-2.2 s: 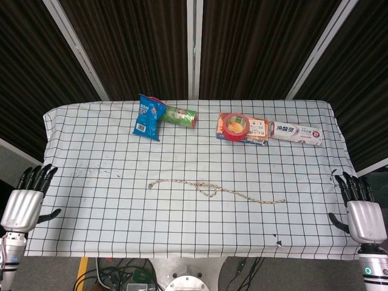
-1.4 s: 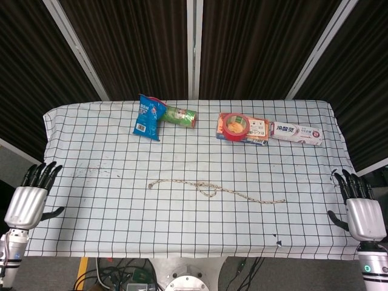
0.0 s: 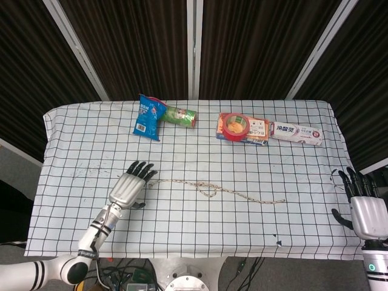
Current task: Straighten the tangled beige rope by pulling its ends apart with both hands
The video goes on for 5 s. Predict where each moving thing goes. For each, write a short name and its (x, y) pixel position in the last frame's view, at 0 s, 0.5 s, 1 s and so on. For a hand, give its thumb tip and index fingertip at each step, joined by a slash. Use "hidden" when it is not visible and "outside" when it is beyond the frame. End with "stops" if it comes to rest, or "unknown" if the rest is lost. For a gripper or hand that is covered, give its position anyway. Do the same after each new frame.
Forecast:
left hand: (144, 204)/(156, 172) (150, 198)/(160, 171) (155, 189)/(161, 171) (158, 189)/(162, 175) (158, 186)/(160, 178) (157, 184)/(158, 179) stops
right hand: (333, 210)/(339, 171) (332, 207)/(338, 169) (329, 206)/(335, 168) (330, 207)/(337, 169) (331, 206)/(338, 169) (331, 206)/(338, 168) (331, 206)/(339, 168) (331, 206)/(337, 167) (320, 206)/(323, 170) (286, 208)/(281, 184) (274, 208)/(269, 192)

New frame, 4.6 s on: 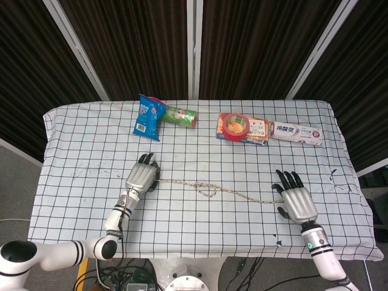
beige rope: (213, 189) (213, 189) (215, 189) (215, 189) (215, 189) (215, 189) (215, 189) (215, 189) (213, 188) (211, 187) (210, 204)
left hand: (157, 182)/(158, 179) (157, 182)/(158, 179) (158, 182)/(159, 179) (158, 182)/(159, 179) (159, 182)/(159, 179) (159, 182)/(159, 179) (159, 182)/(159, 179) (157, 182)/(158, 179) (152, 180)/(153, 177) (145, 177)/(146, 174) (133, 175)/(134, 172)
right hand: (279, 208)/(273, 187) (273, 209)/(268, 193) (273, 206)/(270, 196) (273, 206)/(271, 198) (272, 203)/(270, 199) (272, 202)/(270, 199) (272, 203)/(271, 200) (275, 202)/(274, 199) (280, 201)/(279, 198) (286, 201)/(286, 198) (293, 200)/(293, 197)

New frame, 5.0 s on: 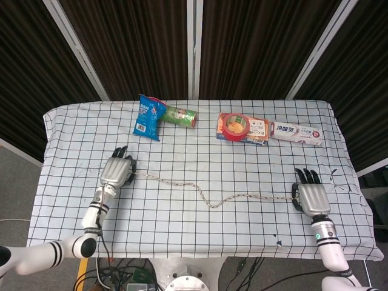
beige rope: (210, 204) (212, 189) stops
left hand: (133, 175)/(134, 172) (122, 175)/(122, 172) (121, 176)/(121, 173) (120, 177)/(121, 174) (120, 179)/(121, 176) (120, 179)/(122, 174) (118, 176)/(120, 164) (113, 169)/(114, 143) (110, 170)/(110, 139) (80, 181)/(72, 147) (65, 216)/(50, 179)
right hand: (293, 200)/(293, 197) (300, 199)/(301, 196) (299, 199)/(300, 195) (299, 198)/(299, 195) (298, 198)/(299, 195) (298, 198)/(299, 195) (300, 199)/(300, 196) (301, 198)/(300, 192) (309, 199)/(309, 171) (334, 196)/(341, 160) (327, 219)/(332, 185)

